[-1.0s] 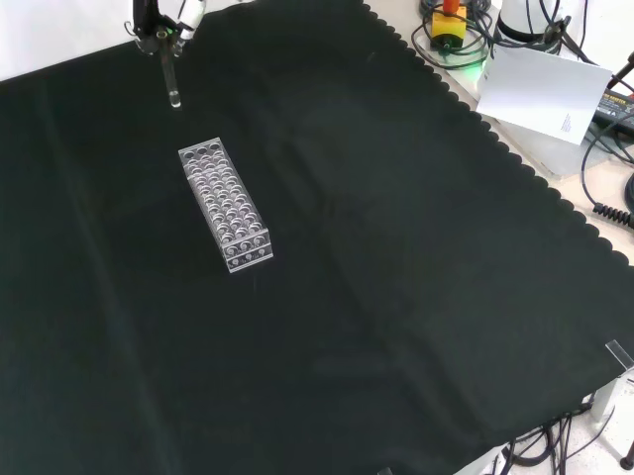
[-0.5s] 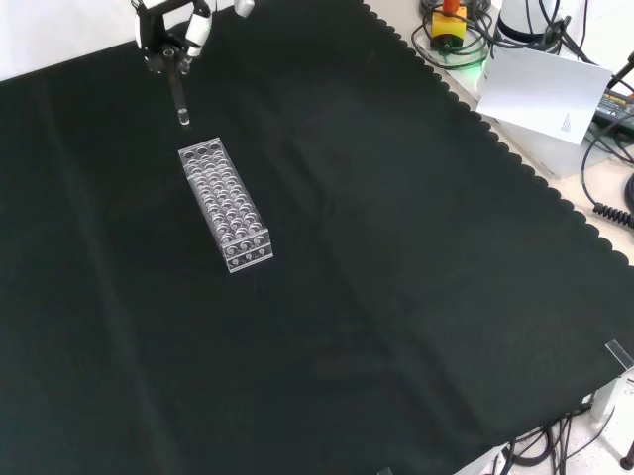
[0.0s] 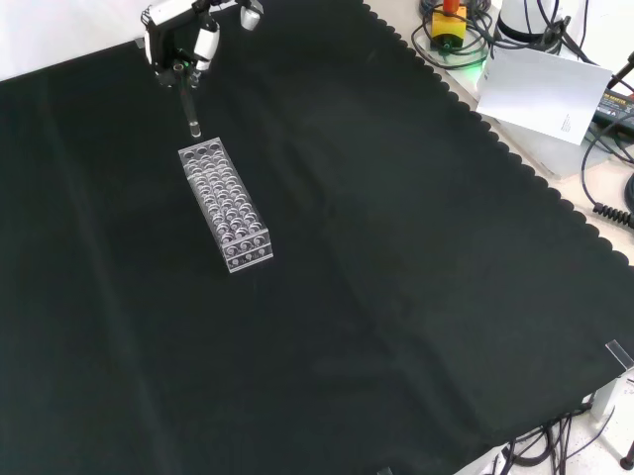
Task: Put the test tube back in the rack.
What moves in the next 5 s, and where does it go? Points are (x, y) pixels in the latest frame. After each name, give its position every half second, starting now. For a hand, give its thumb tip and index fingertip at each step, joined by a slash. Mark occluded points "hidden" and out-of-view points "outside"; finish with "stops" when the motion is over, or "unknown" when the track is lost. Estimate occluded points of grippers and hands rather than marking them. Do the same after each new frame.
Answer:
clear glass test tube: (187, 102) (192, 112) (194, 118) (193, 122) (194, 126) (195, 130) (196, 139) (198, 146) (200, 149) (201, 152) (202, 155)
black and white robot hand: (192, 82)/(168, 80) (196, 92)/(173, 91) (198, 98)/(175, 98) (196, 102)/(173, 102) (197, 106)/(174, 106) (198, 111)/(175, 111) (199, 120)/(176, 121) (202, 127)/(179, 130) (205, 132)/(182, 136) (206, 135)/(184, 140) (207, 138)/(185, 144)

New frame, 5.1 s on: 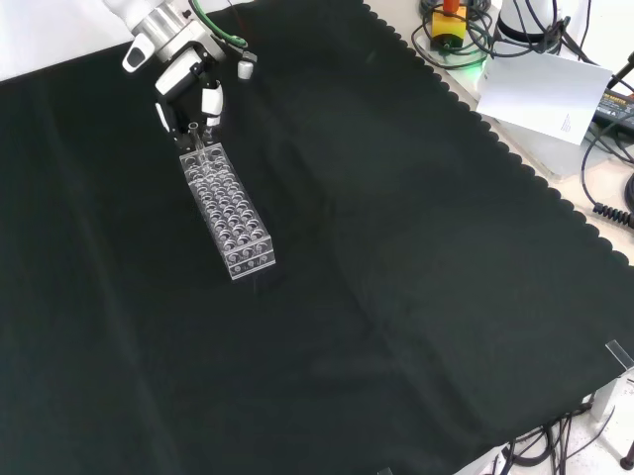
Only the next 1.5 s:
black and white robot hand: (207, 139)/(185, 144) (200, 134)/(175, 141) (204, 130)/(160, 137) (201, 116)/(137, 115)

